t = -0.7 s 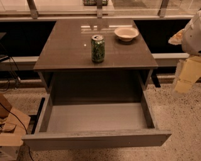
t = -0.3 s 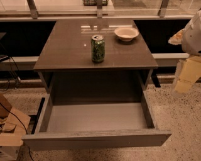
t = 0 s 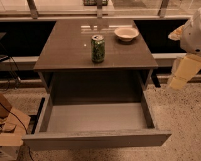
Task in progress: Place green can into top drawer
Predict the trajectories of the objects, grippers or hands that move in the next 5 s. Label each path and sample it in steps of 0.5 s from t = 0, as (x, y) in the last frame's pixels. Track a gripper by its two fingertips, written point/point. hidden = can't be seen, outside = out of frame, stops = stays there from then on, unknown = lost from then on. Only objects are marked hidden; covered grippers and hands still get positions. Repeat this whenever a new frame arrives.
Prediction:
green can: (98, 49) (98, 49) (98, 49) (98, 49) (98, 49) (98, 49) (97, 49) (95, 50) (93, 51) (90, 56) (88, 69)
robot gripper: (170, 90)/(170, 81) (141, 76)/(141, 68) (120, 64)/(121, 58) (119, 64)/(120, 58) (112, 64)/(113, 56) (101, 63)/(104, 55) (94, 59)/(97, 51) (88, 54)/(92, 46) (85, 54)/(89, 45) (82, 59)/(86, 48) (79, 72)/(84, 60)

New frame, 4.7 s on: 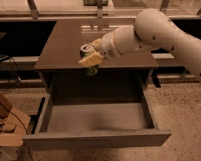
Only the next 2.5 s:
green can: (89, 60) (87, 74) (84, 87) (84, 99) (87, 103) (89, 103)
robot gripper: (80, 63)/(85, 51) (78, 77)/(83, 65) (75, 91)/(81, 78) (76, 102)/(81, 90) (79, 105)/(84, 94) (81, 105)/(86, 94)

